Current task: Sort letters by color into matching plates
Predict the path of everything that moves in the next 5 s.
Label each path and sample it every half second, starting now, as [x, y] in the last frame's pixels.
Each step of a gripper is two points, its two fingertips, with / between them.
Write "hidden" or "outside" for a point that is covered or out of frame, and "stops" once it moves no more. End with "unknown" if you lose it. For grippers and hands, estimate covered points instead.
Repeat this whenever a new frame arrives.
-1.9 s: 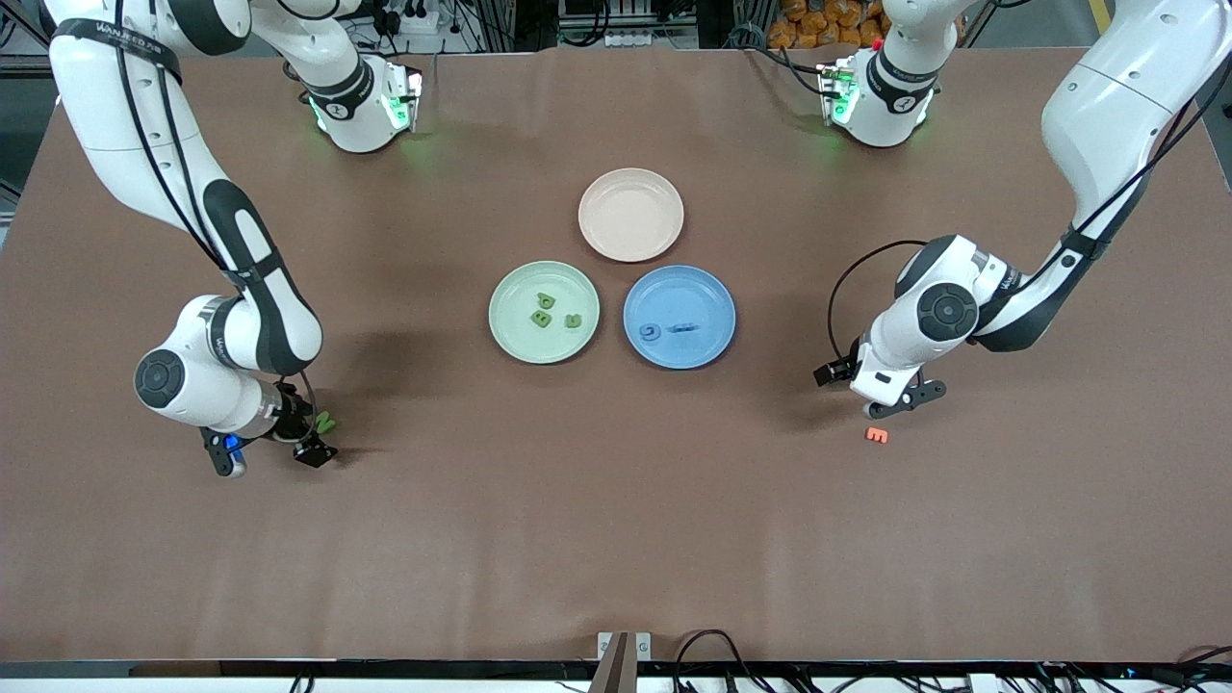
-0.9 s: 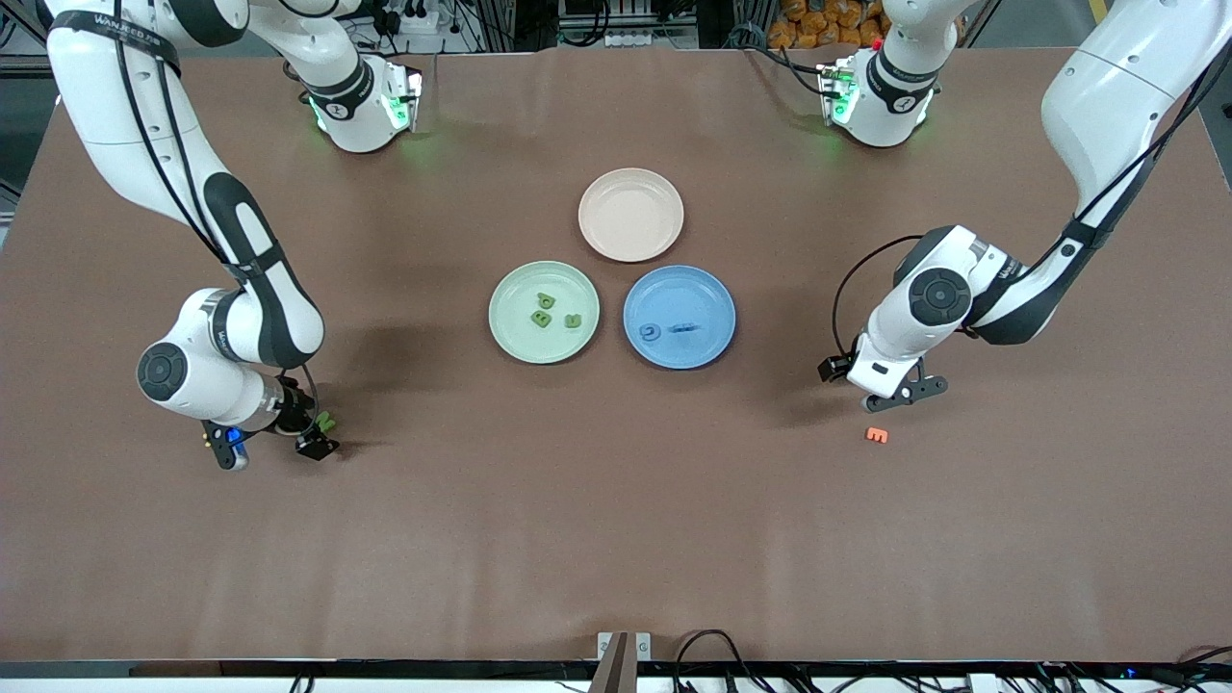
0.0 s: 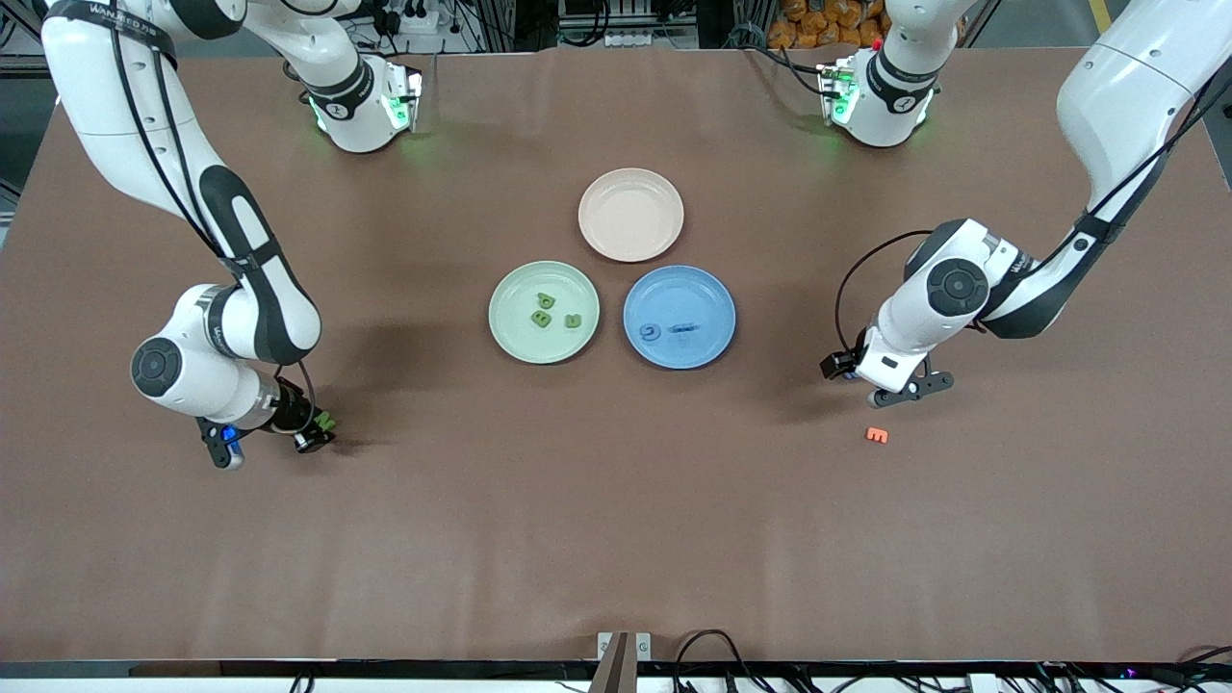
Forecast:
green letter N: [323, 422] [323, 422] [325, 420] [361, 413] hidden hidden hidden hidden hidden hidden [537, 343]
robot's left gripper: [832, 375]/[874, 363] [837, 379]/[878, 368] [835, 378]/[875, 369] [838, 379]/[873, 370] [840, 379]/[872, 371] [842, 379]/[860, 374] [835, 379]/[853, 375] [816, 376]/[835, 371] [796, 368]/[815, 363] [756, 356]/[775, 350] [707, 331]/[726, 323]
robot's right gripper: [318, 415]/[329, 437] [319, 418]/[326, 432] [319, 417]/[327, 431] [352, 413]/[361, 426] [417, 394]/[430, 405] [477, 361]/[494, 365] [505, 342]/[524, 340] [526, 327]/[544, 322] [524, 325]/[554, 316] [506, 331]/[556, 317] [447, 367]/[498, 354]

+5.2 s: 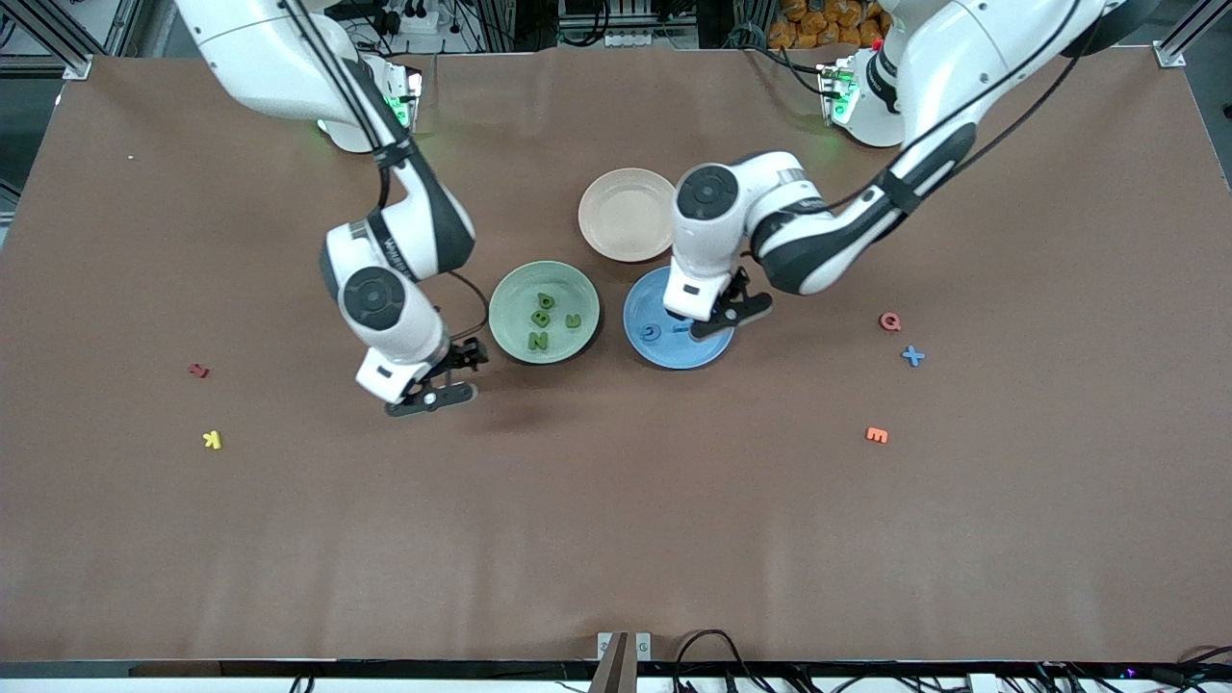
robot's left gripper: [695, 318]/[714, 310] [671, 300]/[690, 290] [652, 316]/[696, 294] [657, 336]/[701, 311] [660, 345]/[705, 319] [664, 341]/[709, 314] [710, 382]/[762, 360] [814, 414]/[871, 405] [889, 428]/[950, 432] [905, 376]/[961, 383] [911, 353]/[960, 343]
robot's right gripper: [423, 377]/[475, 365] [327, 407]/[381, 400] [233, 415]/[287, 413] [217, 414]/[271, 412] [189, 399]/[247, 397] [158, 364]/[221, 366] [141, 347]/[211, 353] [92, 300]/[168, 307] [66, 291]/[145, 298] [80, 281]/[156, 287] [84, 283]/[159, 290]

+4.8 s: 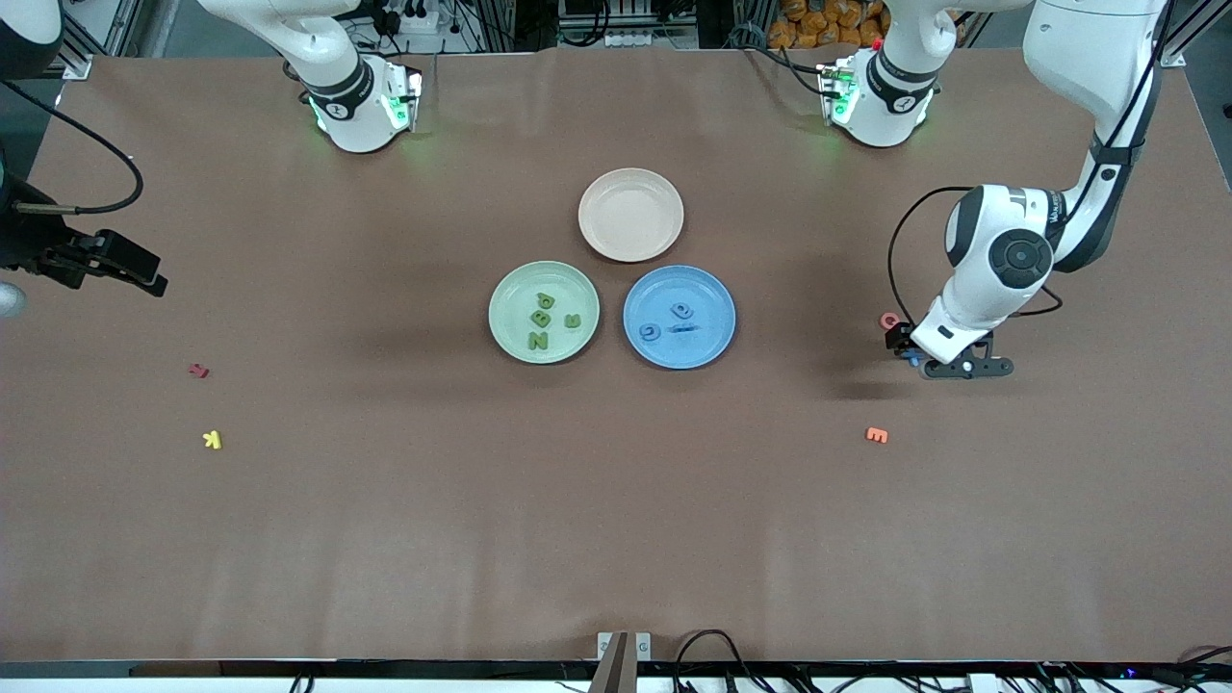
robot's left gripper: [899, 352]/[950, 350] [912, 355]/[958, 341] [894, 363]/[932, 340] [896, 372]/[928, 343] [895, 370]/[923, 345] [897, 366]/[908, 357] [899, 364]/[911, 356] [903, 371]/[916, 363] [870, 376]/[884, 370] [780, 362]/[795, 359] [707, 322]/[722, 320]

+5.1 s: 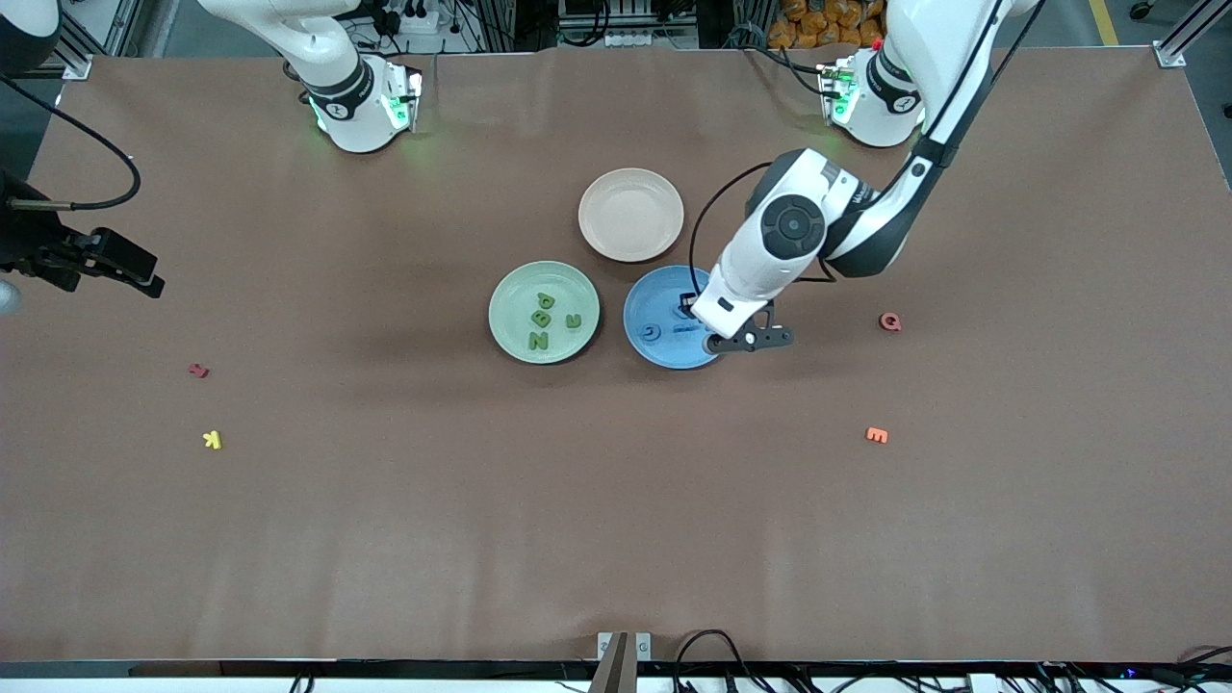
robot's left gripper: [701, 318]/[717, 317] [670, 296]/[685, 295] [638, 280]/[683, 273] [667, 310]/[719, 301] [772, 340]/[828, 337] [847, 357]/[908, 355] [934, 326]/[1004, 325] [995, 281]/[1075, 276] [1010, 247]/[1091, 242] [1018, 249]/[1099, 242] [1045, 259]/[1124, 248]

